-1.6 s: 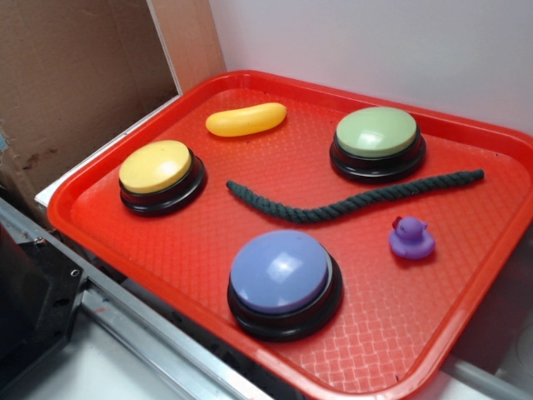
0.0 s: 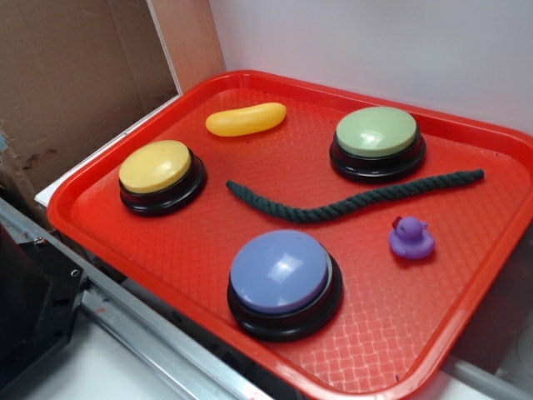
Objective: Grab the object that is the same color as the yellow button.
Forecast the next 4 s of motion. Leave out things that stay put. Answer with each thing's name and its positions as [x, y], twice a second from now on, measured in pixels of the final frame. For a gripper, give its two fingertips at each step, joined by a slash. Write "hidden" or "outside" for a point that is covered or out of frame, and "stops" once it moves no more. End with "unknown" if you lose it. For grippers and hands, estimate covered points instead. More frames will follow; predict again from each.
yellow toy banana: [247, 120] [247, 120] [246, 120] [246, 120] [246, 120] [236, 123] [226, 127] [162, 74] [102, 20]
robot's right gripper: outside [226, 25]/[211, 52] [213, 64]/[207, 92] [229, 95]/[222, 121] [240, 115]/[232, 142] [238, 133]/[235, 154] [234, 134]/[234, 152] [182, 77]/[198, 91] outside

